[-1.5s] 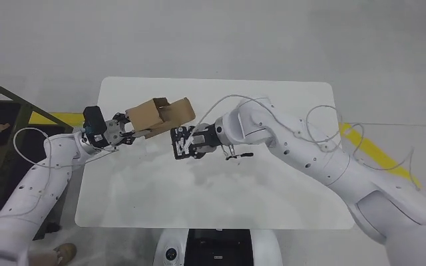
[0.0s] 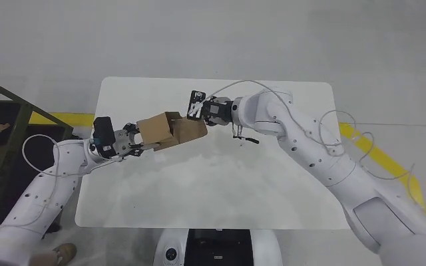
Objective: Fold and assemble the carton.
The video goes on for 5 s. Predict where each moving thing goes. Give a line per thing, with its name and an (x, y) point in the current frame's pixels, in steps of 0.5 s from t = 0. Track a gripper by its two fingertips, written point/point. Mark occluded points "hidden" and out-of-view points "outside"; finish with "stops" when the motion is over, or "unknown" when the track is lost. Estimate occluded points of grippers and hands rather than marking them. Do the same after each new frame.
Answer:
robot's left gripper: (155, 122)/(161, 142) (156, 123)/(161, 143) (156, 121)/(162, 141) (148, 116)/(155, 135) (155, 118)/(161, 138) (154, 118)/(160, 139) (158, 122)/(163, 142) (161, 125)/(166, 145) stops
robot's right gripper: (196, 111)/(196, 111) (179, 116)/(179, 115) (173, 118)/(173, 117) (213, 122)/(213, 121) (204, 131)/(204, 131) (206, 127)/(206, 127) (201, 128)/(201, 128) (192, 128)/(192, 128) (185, 129)/(185, 129) (183, 136)/(185, 132) (185, 135)/(188, 130)

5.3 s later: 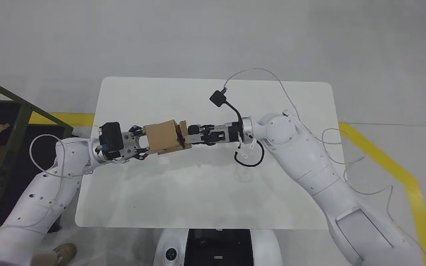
robot's right gripper: (185, 140)/(188, 135) (186, 138)/(188, 135) (187, 134)/(193, 129) (190, 135)/(199, 127) (202, 125)/(205, 132) (198, 129)/(197, 133) (192, 129)/(191, 132) (190, 128)/(189, 130) (189, 133)/(190, 135) stops

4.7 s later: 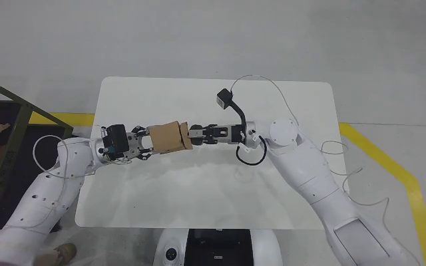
brown cardboard carton: (170, 137) (170, 137) (169, 137) (168, 136) (170, 136) (170, 137) (170, 138) (177, 143) (184, 150) (188, 150) (188, 150)
robot's left gripper: (165, 127)/(169, 148) (166, 128)/(170, 149) (166, 128)/(171, 148) (166, 126)/(170, 146) (167, 127)/(171, 148) (167, 126)/(171, 146) (168, 127)/(172, 147) (169, 134)/(173, 153) (182, 144)/(185, 162) (178, 128)/(187, 166) (142, 105)/(161, 142)
robot's right gripper: (188, 134)/(188, 134) (187, 132)/(187, 132) (182, 133)/(182, 133) (182, 136)/(182, 136) (186, 125)/(186, 125) (183, 131)/(183, 131) (185, 130)/(185, 130) (191, 122)/(191, 122) (196, 131)/(197, 131) (205, 135)/(211, 131) (222, 123)/(243, 111)

